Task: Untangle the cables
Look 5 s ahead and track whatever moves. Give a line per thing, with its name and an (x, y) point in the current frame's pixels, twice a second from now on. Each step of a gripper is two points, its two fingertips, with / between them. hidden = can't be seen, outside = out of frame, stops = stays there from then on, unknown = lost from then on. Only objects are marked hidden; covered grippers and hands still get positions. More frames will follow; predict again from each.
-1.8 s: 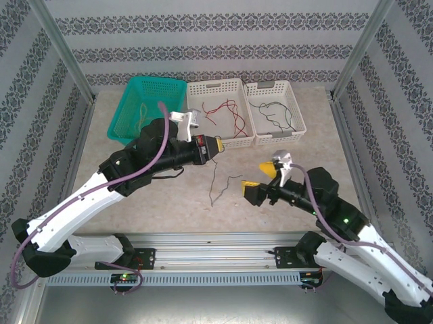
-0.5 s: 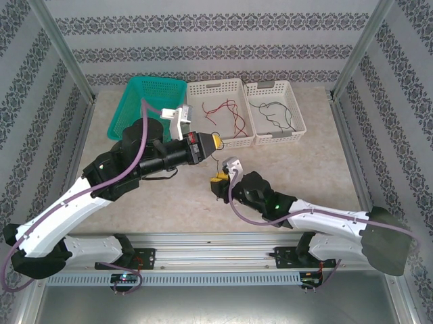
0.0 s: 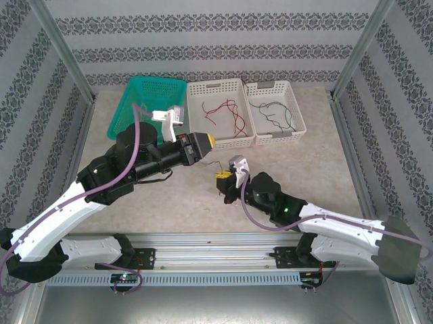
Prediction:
thin black cable: (216, 173) (223, 172) (245, 185) (254, 175) (256, 151) (263, 122) (268, 100) (269, 103) (269, 107) (269, 111) (268, 115)
robot's left gripper: (209, 140)/(214, 139) (189, 145)/(206, 143) (173, 148)/(196, 147) (152, 145)/(178, 147) (143, 146)/(170, 147) (145, 145)/(172, 147) (149, 146)/(175, 149) stops
robot's right gripper: (214, 174)/(214, 174) (228, 170)/(228, 170) (240, 156)/(240, 156) (253, 132)/(253, 132) (264, 85)/(264, 85) (274, 56)/(274, 56) (277, 52)/(277, 52) (282, 60)/(282, 60) (280, 70)/(280, 70) (277, 86)/(277, 86) (273, 93)/(278, 94)

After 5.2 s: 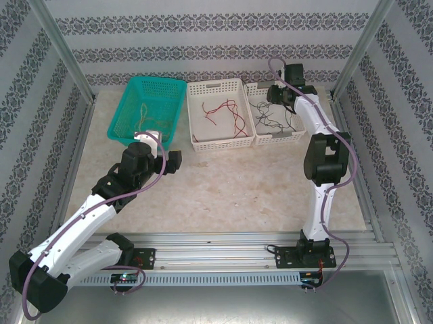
robot's left gripper: (151, 146)/(177, 150) (148, 146)/(175, 149) (119, 143)/(148, 139) (120, 144)/(149, 140) (121, 144)/(150, 141) (125, 147)/(153, 144) (130, 151)/(157, 149) (132, 152)/(159, 151) (129, 156)/(156, 155) (126, 155)/(151, 154) (127, 153)/(151, 153)
robot's right gripper: (272, 92)/(279, 93) (254, 92)/(265, 95) (247, 88)/(258, 91) (250, 108)/(266, 111) (262, 125)/(288, 126) (292, 140)/(318, 146) (305, 153)/(328, 164) (301, 149)/(324, 157) (288, 147)/(312, 151) (284, 146)/(308, 149) (284, 147)/(308, 149)

